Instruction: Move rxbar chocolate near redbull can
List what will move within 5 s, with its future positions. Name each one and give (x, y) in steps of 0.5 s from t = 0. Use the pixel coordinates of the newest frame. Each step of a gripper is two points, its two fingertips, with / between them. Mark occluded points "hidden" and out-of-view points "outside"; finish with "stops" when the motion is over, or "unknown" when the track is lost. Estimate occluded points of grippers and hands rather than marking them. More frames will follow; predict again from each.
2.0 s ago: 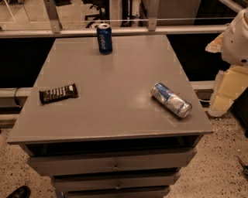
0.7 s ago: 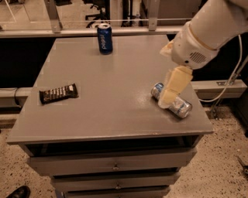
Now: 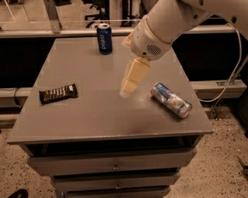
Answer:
black rxbar chocolate bar: (59, 94) (59, 94) (59, 94) (59, 94) (59, 94) (59, 94) (59, 94) (58, 95) (60, 92) (63, 86) (77, 76)
robot gripper: (124, 96)/(123, 44) (116, 96)/(114, 45) (94, 99)/(91, 48) (74, 106)/(69, 58) (62, 109)/(60, 66) (61, 108)/(59, 71) (59, 109)/(57, 75) (57, 105)/(56, 86) (58, 99)/(58, 85) (62, 92)/(61, 80) (75, 81)/(76, 70)

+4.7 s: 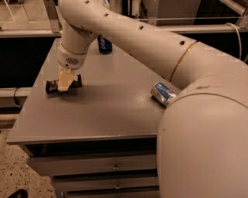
black rxbar chocolate bar: (64, 84) (83, 72) (103, 59) (117, 61) (129, 65) (137, 71) (144, 77) (147, 80) (148, 81) stops
robot gripper: (63, 90)/(62, 78) (81, 77)/(82, 66) (100, 63)/(102, 54) (113, 65)/(117, 56) (125, 69)/(129, 60) (133, 74)/(138, 66) (139, 80)/(144, 72) (142, 83)/(147, 74) (142, 84)/(148, 76) (142, 85)/(151, 73) (140, 83)/(159, 61)

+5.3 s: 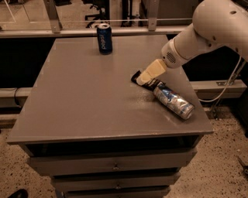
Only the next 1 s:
robot gripper: (139, 82)/(164, 54) (142, 81)/(167, 53) (145, 81)/(169, 51)

